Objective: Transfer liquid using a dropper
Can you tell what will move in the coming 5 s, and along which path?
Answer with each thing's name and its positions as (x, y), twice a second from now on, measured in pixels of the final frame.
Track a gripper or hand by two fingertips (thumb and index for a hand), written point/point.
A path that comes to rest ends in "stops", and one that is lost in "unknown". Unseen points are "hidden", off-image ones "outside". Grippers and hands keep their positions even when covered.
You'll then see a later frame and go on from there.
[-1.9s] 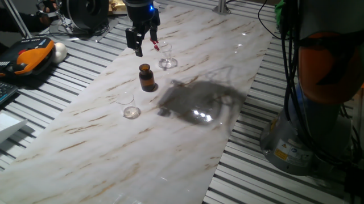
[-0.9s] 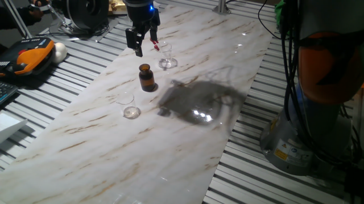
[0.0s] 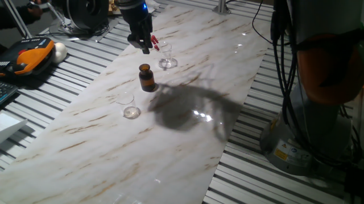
gripper: (146, 53)/(150, 46) (148, 49)/(148, 49) (148, 49)/(148, 49) (149, 49)/(150, 47) (151, 48)/(152, 46) (153, 47)/(154, 46) (153, 47)/(153, 47) (152, 46)/(154, 41) (156, 42)/(159, 37) (152, 45)/(155, 40) (153, 51)/(156, 45)

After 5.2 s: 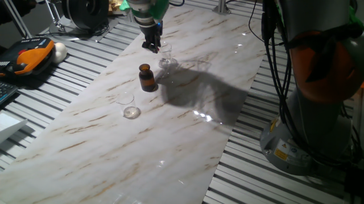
glass dropper with red bulb: (163, 54) (163, 54) (163, 54) (163, 54) (163, 54) (163, 54) (162, 52) (160, 49) (159, 47) stops
gripper: (154, 51)/(157, 46) (156, 53)/(159, 47) (156, 53)/(159, 47) (155, 52)/(157, 47) (154, 52)/(157, 47) (154, 49)/(155, 48) (153, 45)/(154, 43) (152, 41)/(153, 39) (149, 38)/(150, 36) stops

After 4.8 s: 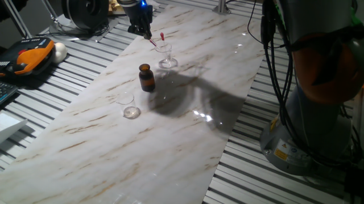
glass dropper with red bulb: (157, 46) (159, 46) (158, 47) (158, 47) (158, 47) (150, 45) (146, 49) (141, 53) (138, 58) (140, 63) (144, 69)
gripper: (147, 37)/(148, 36) (149, 38)/(151, 36) (149, 38)/(151, 36) (149, 38)/(150, 37) (149, 38)/(150, 37) (139, 34)/(140, 33) (132, 37)/(133, 35) (127, 43)/(129, 41) (128, 49)/(130, 47) (132, 55)/(134, 54) (137, 59)/(139, 58)

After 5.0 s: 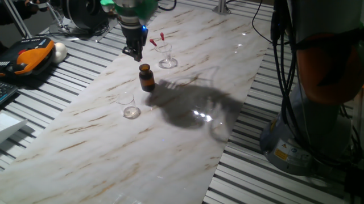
gripper: (137, 59)/(139, 58) (140, 63)/(141, 61) (141, 65)/(142, 63) (141, 66)/(142, 64) (140, 67)/(143, 63) (140, 67)/(143, 62) (140, 69)/(144, 64) (141, 67)/(142, 65) stops

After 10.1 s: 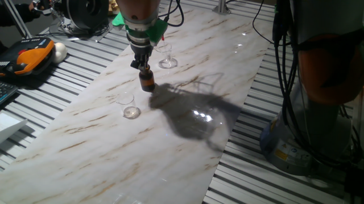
glass dropper with red bulb: (146, 76) (146, 76) (145, 74) (143, 69) (141, 66) (138, 63) (134, 62) (130, 64) (127, 68) stops
operator's hand: (31, 7)/(43, 7) (31, 7)/(43, 7) (30, 6)/(40, 5) (28, 5)/(36, 3) (27, 4)/(35, 2) outside outside outside outside outside outside
gripper: (143, 68)/(144, 67) (143, 68)/(144, 66) (142, 65)/(143, 63) (139, 60)/(140, 58) (135, 55)/(136, 53) (131, 52)/(133, 50) (127, 51)/(128, 49) (123, 53)/(124, 51) (119, 58)/(121, 56) stops

